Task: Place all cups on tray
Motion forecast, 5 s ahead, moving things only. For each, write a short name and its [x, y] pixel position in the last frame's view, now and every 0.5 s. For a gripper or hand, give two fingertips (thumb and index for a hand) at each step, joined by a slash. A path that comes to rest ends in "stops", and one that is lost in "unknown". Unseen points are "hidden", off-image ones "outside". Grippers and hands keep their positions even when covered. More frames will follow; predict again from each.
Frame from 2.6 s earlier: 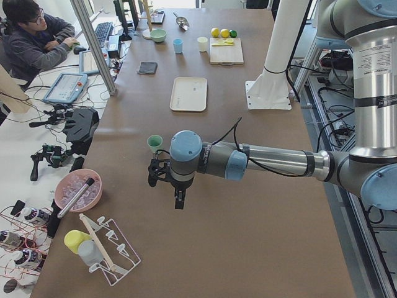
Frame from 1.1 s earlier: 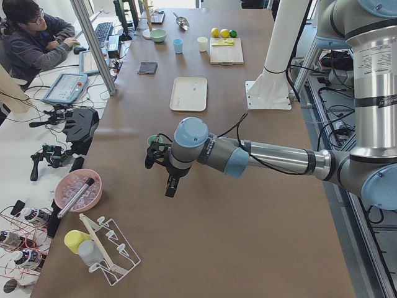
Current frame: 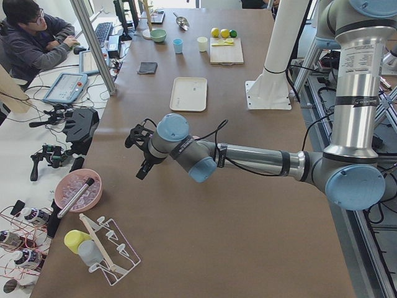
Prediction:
green cup: hidden hidden [155, 144] [155, 144] [155, 144] [158, 131] [161, 120] [168, 111] [175, 102] hidden hidden
human hand on the left: [73, 45]/[79, 43] [73, 45]/[79, 43] [73, 44]/[79, 42] [66, 37]/[73, 35] [31, 16]/[34, 10] [27, 16]/[30, 10] [23, 16]/[26, 10] [22, 16]/[22, 10] [20, 16]/[19, 9] stops
robot's left gripper: [140, 174]/[152, 156] [142, 153]/[149, 137] [148, 148]/[153, 133] [153, 149]/[156, 140] [154, 152]/[157, 145] [157, 143]/[157, 143] [163, 120]/[163, 119] [174, 105]/[174, 105] [176, 103]/[176, 103] [171, 106]/[173, 96] [165, 125]/[171, 113]
robot's right gripper: [188, 4]/outside [181, 14]/[181, 9] [180, 18]/[180, 13] stops

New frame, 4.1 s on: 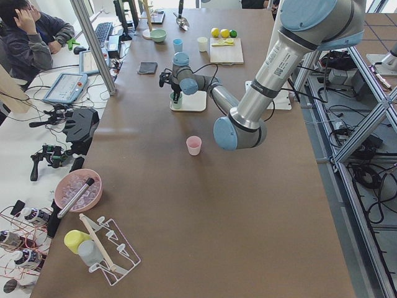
pink cup: [194, 145] [194, 145] [194, 145] [194, 144] [194, 143] [194, 141] [195, 127] [198, 106] [199, 92] [199, 94] [198, 97]
robot's left gripper: [176, 103]/[176, 102] [168, 108]/[171, 97] [167, 133]/[174, 120] [178, 151]/[184, 137] [186, 153]/[192, 140] [189, 156]/[192, 149] [189, 136]/[190, 136] [195, 110]/[195, 110] [201, 99]/[201, 99] [197, 101]/[197, 101] [192, 101]/[193, 94]

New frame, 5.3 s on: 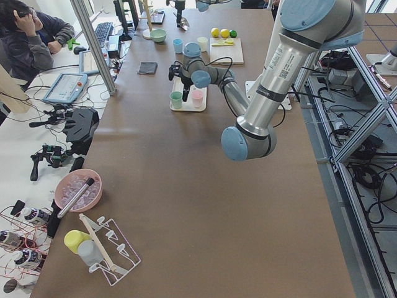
blue cup: [178, 46] [178, 46] [178, 47] [177, 47] [177, 52] [176, 57] hidden hidden hidden hidden hidden
robot's left gripper: [185, 101]/[187, 90] [176, 113]/[181, 101] [176, 114]/[181, 102] [176, 116]/[181, 104] stops
robot's right gripper: [179, 27]/[180, 22] [179, 36]/[179, 30] [179, 43]/[180, 38] [179, 47]/[179, 45] [178, 48]/[178, 48] [177, 62]/[177, 62] [181, 72]/[182, 72] [179, 71]/[182, 66] [183, 52]/[185, 46] [193, 39]/[194, 33] [201, 36]/[200, 30]

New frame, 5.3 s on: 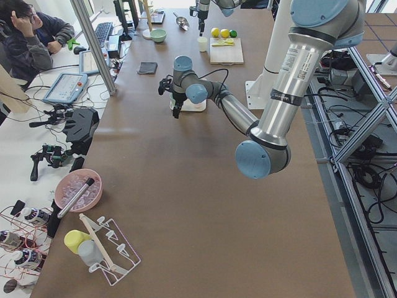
cream cup: [202, 44] [201, 44] [201, 45] [196, 49] [192, 56] [193, 66] [194, 71] [194, 75] stops
robot's left gripper: [176, 118]/[181, 106] [177, 118]/[181, 106] [177, 118]/[181, 105] [176, 117]/[181, 105] [176, 118]/[181, 106] [176, 118]/[181, 106] [176, 118]/[181, 106] [174, 118]/[179, 106] [163, 133]/[170, 120] [154, 169]/[163, 153] [167, 202]/[172, 181]
robot's right gripper: [201, 37]/[200, 31] [199, 40]/[199, 35] [200, 43]/[200, 41] [197, 44]/[197, 44] [191, 55]/[191, 55] [193, 67]/[193, 67] [195, 72]/[195, 71] [188, 62]/[191, 56] [181, 37]/[182, 30] [186, 13]/[185, 7] [194, 6]/[192, 0]

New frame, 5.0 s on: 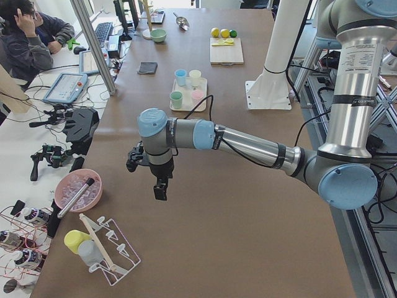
robot's left gripper: [166, 201]/[171, 180] [177, 216]/[179, 193] [177, 223]/[179, 200] stops

